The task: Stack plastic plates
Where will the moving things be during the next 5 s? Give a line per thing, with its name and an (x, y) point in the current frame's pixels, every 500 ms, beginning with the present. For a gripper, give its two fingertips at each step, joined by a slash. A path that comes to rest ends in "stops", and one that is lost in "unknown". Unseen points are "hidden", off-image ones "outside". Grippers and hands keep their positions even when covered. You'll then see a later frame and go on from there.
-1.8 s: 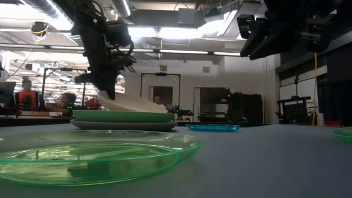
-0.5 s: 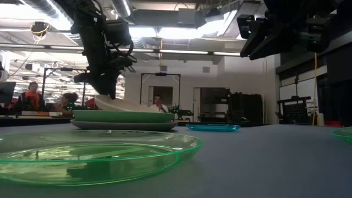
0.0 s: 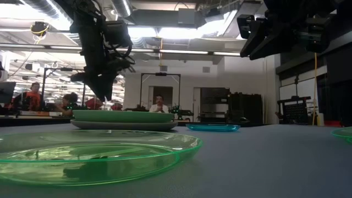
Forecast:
robot's left gripper: (104, 101)/(109, 100) (104, 101)/(109, 100) (122, 95)/(126, 93) (147, 78)/(151, 74) (147, 74)/(151, 71) stops
robot's right gripper: (249, 51)/(242, 50) (249, 51)/(242, 50) (244, 58)/(238, 55) (236, 79)/(232, 78) (238, 108)/(234, 107) (238, 121)/(234, 119) (234, 120)/(230, 118) (231, 124)/(228, 121) stops

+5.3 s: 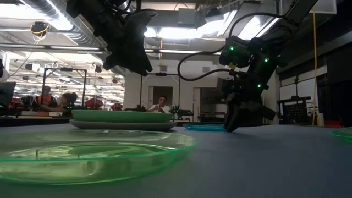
translucent blue plate: (210, 128) (208, 127) (210, 124) (213, 127) (213, 123) (211, 123) (208, 122) (200, 112) (188, 96) (179, 87) (172, 80)
translucent green plate: (84, 156) (75, 155) stops
robot's left gripper: (147, 74)/(151, 70) (147, 74)/(150, 70) (147, 74)/(150, 70) (147, 74)/(150, 70) (156, 61)/(158, 58) (160, 56)/(161, 52) (160, 56)/(161, 52) (160, 56)/(161, 52) (160, 55)/(162, 52) (163, 46)/(164, 42) (147, 16)/(146, 9)
robot's right gripper: (230, 132)/(227, 129) (228, 132)/(226, 130) (227, 131)/(227, 131) (227, 125)/(227, 125) (223, 118)/(223, 118) (222, 117)/(222, 117) (222, 116)/(222, 116) (211, 103)/(211, 103) (201, 88)/(201, 88) (197, 83)/(197, 83) (187, 72)/(187, 72)

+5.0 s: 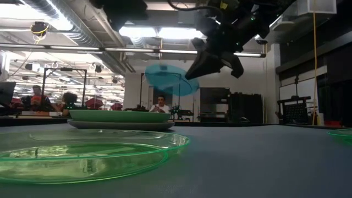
translucent blue plate: (172, 80) (159, 63) (136, 66) (135, 87) (133, 109) (133, 111) hidden hidden hidden hidden hidden
robot's left gripper: (147, 16)/(146, 9) (140, 6)/outside (140, 5)/outside (134, 3)/outside (134, 4)/outside (134, 4)/outside (134, 4)/outside (134, 4)/outside (138, 15)/(137, 5) (125, 64)/(125, 53) (98, 110)/(100, 104)
robot's right gripper: (187, 72)/(187, 72) (177, 59)/(177, 59) (152, 59)/(152, 59) (148, 89)/(148, 89) (150, 104)/(150, 104) (150, 104)/(149, 103) (153, 105)/(150, 103) (176, 75)/(173, 74) (226, 44)/(223, 45) (269, 47)/(265, 48) (282, 62)/(278, 63)

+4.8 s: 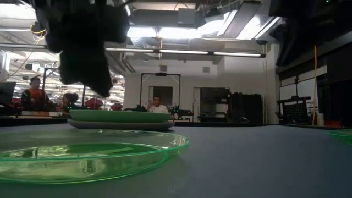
translucent green plate: (75, 155) (75, 155) (75, 155) (75, 155) (75, 147) (86, 125) (117, 99) (148, 72) (160, 68) (144, 97) (134, 103)
robot's left gripper: (108, 94)/(110, 87) (87, 124)/(89, 119) (89, 122)/(92, 117) (85, 141)/(88, 137) (87, 141)/(89, 138) (88, 140)/(88, 140) (103, 109)/(103, 109) (143, 64)/(143, 64) (146, 76)/(146, 76) (132, 91)/(132, 91) (123, 96)/(123, 96)

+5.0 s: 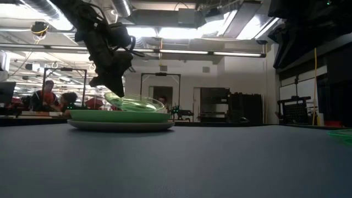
robot's right gripper: (281, 62)/(277, 63) (280, 62)/(277, 63) (280, 62)/(277, 63) (280, 62)/(277, 63) (281, 62)/(277, 63) (281, 62)/(277, 63) (287, 62)/(282, 63) (305, 62)/(300, 65) (317, 64)/(311, 68) (324, 84)/(318, 87) (329, 94)/(321, 96)

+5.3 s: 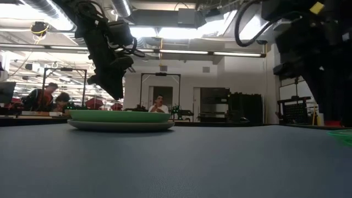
translucent green plate: (347, 136) (347, 136) (348, 136) (349, 137) (350, 137) (350, 138) (350, 139) (328, 134) (269, 123) (224, 114) (207, 111)
robot's left gripper: (118, 99)/(122, 97) (120, 98)/(123, 97) (120, 98)/(123, 97) (120, 98)/(123, 97) (120, 98)/(123, 97) (120, 98)/(123, 97) (120, 98)/(123, 97) (121, 98)/(124, 97) (134, 91)/(137, 89) (153, 76)/(156, 72) (158, 62)/(162, 59)
robot's right gripper: (333, 96)/(324, 98) (330, 114)/(320, 115) (338, 125)/(327, 125) (339, 132)/(328, 132) outside/(340, 136) outside/(343, 137) (345, 137)/(344, 137) (308, 125)/(308, 125) (244, 108)/(244, 108) (218, 94)/(218, 94) (215, 91)/(215, 91)

